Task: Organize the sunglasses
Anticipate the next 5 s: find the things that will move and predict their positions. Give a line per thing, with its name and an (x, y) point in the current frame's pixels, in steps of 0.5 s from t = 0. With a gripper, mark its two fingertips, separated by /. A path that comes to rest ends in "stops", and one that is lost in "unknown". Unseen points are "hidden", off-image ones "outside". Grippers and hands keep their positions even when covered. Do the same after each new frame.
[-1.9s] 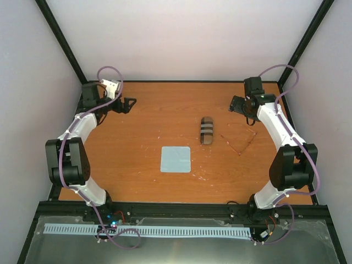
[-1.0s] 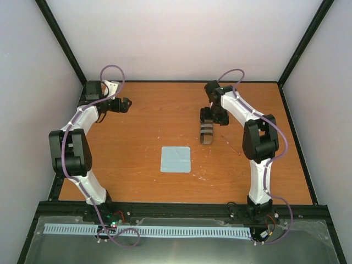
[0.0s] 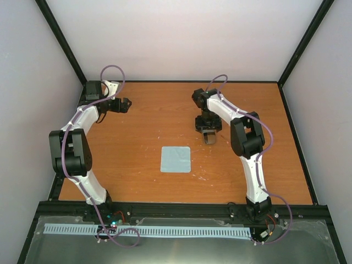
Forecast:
plaid glasses case with tan lining: (209, 131) (209, 131) (205, 130) (193, 125) (177, 119) (172, 118) (171, 119) (170, 115) (169, 112) stops
robot's left gripper: (114, 101)/(131, 103) (115, 101)/(131, 104) (117, 102)/(132, 105) (148, 105)/(159, 112) (156, 106)/(164, 115) (159, 105)/(165, 114) (160, 103)/(166, 112) (160, 105)/(166, 115) (158, 114)/(165, 123) (155, 96)/(157, 104) (165, 102)/(165, 107)
robot's right gripper: (201, 133)/(216, 132) (202, 133)/(215, 133) (203, 133)/(214, 133) (180, 123)/(189, 124) (172, 121)/(178, 122) (169, 120)/(175, 122) (169, 120)/(174, 122) (168, 119)/(174, 123) (168, 110)/(172, 112) (169, 115)/(175, 117) (167, 113)/(173, 115)

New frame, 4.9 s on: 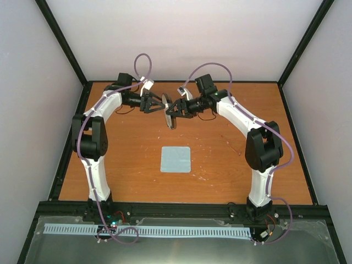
plaid glasses case with tan lining: (169, 111) (170, 111) (172, 112) (172, 114) (172, 115) (171, 117) (170, 119) (170, 116) (171, 116) (177, 123) (180, 127)
robot's left gripper: (164, 102)/(164, 107) (165, 102)/(166, 107) (164, 104)/(166, 109) (162, 109)/(165, 113) (161, 109)/(166, 115) (160, 101)/(164, 106) (165, 104)/(166, 106) (164, 108)/(164, 109) (155, 107)/(156, 107) (166, 119)/(166, 119) (167, 121)/(169, 121)
robot's right gripper: (167, 113)/(173, 115) (167, 113)/(173, 114) (169, 113)/(176, 115) (169, 113)/(176, 115) (171, 117)/(177, 119) (170, 119)/(176, 121) (169, 120)/(175, 122) (173, 118)/(181, 121) (193, 122)/(195, 122) (193, 139)/(193, 139) (195, 140)/(195, 140)

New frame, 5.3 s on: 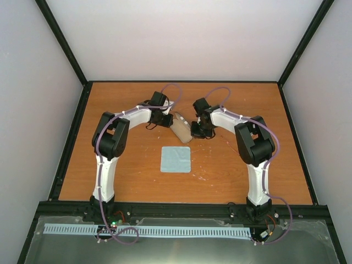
plaid glasses case with tan lining: (181, 128) (181, 131) (180, 134) (178, 136) (177, 135) (177, 135) (177, 134) (177, 131) (177, 126) (186, 117) (181, 115)
robot's left gripper: (169, 123)/(173, 124) (166, 123)/(172, 125) (169, 127)/(169, 127) (171, 124)/(171, 124) (171, 123)/(171, 123) (171, 123)/(171, 123) (172, 122)/(172, 123) (166, 122)/(175, 125) (153, 102)/(165, 104) (122, 89)/(132, 89) (124, 92)/(134, 92)
robot's right gripper: (195, 137)/(195, 137) (196, 134)/(196, 134) (200, 136)/(205, 137) (194, 144)/(194, 144) (181, 151)/(183, 151) (177, 151)/(183, 151) (180, 145)/(184, 145) (185, 140)/(187, 140) (191, 132)/(192, 131) (205, 115)/(205, 114) (196, 107)/(196, 106)

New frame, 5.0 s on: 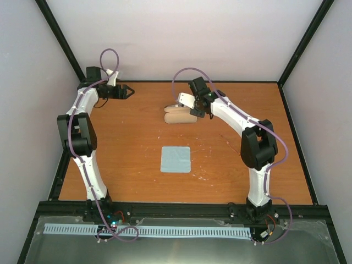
plaid glasses case with tan lining: (180, 114) (178, 124) (181, 123) (182, 119) (182, 118) (182, 118) (182, 118) (183, 118) stops
robot's left gripper: (124, 92)/(134, 92) (125, 93)/(134, 93) (125, 95)/(134, 94) (125, 95)/(134, 95) (145, 108)/(153, 111) (147, 94)/(152, 95) (155, 106)/(160, 107) (162, 115)/(166, 116) (162, 119)/(167, 121) (163, 123)/(168, 125) (157, 119)/(164, 122)
robot's right gripper: (196, 107)/(196, 106) (193, 115)/(193, 114) (194, 117)/(195, 115) (192, 120)/(195, 113) (197, 110)/(201, 103) (194, 128)/(194, 128) (194, 133)/(194, 133) (198, 132)/(198, 132) (199, 127)/(199, 127) (204, 125)/(206, 125) (207, 118)/(208, 118)

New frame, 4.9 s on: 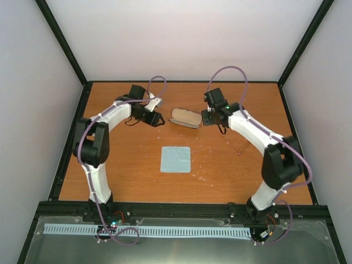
light blue cleaning cloth: (175, 160) (175, 160) (175, 160) (175, 160) (175, 160) (175, 160) (175, 160) (175, 160) (175, 159) (178, 151) (178, 149)
robot's left gripper: (157, 120)/(164, 123) (154, 129)/(161, 133) (154, 130)/(161, 134) (154, 129)/(161, 133) (154, 129)/(161, 133) (159, 137)/(165, 142) (159, 144)/(164, 148) (162, 148)/(164, 150) (164, 150)/(164, 150) (167, 140)/(167, 140) (167, 139)/(167, 139)
robot's right gripper: (209, 118)/(211, 117) (190, 152)/(195, 150) (187, 149)/(193, 147) (187, 150)/(192, 148) (186, 153)/(190, 151) (188, 151)/(188, 151) (188, 151)/(188, 151) (188, 151)/(188, 151) (189, 151)/(189, 151) (192, 144)/(192, 144) (190, 142)/(190, 142)

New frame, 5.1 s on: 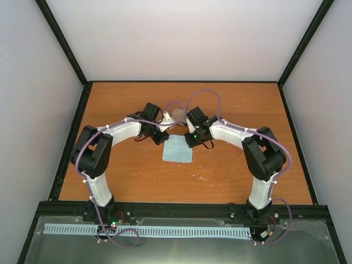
robot's left gripper: (168, 138)/(168, 138) (165, 146)/(165, 146) (165, 146)/(165, 146) (168, 149)/(168, 149) stops
robot's right gripper: (190, 142)/(190, 142) (191, 146)/(191, 146) (190, 151)/(190, 151) (190, 147)/(194, 146) (187, 140)/(193, 138) (183, 146)/(190, 144) (182, 147)/(185, 146) (183, 146)/(183, 146) (184, 144)/(184, 144) (186, 145)/(186, 145) (186, 145)/(189, 144)

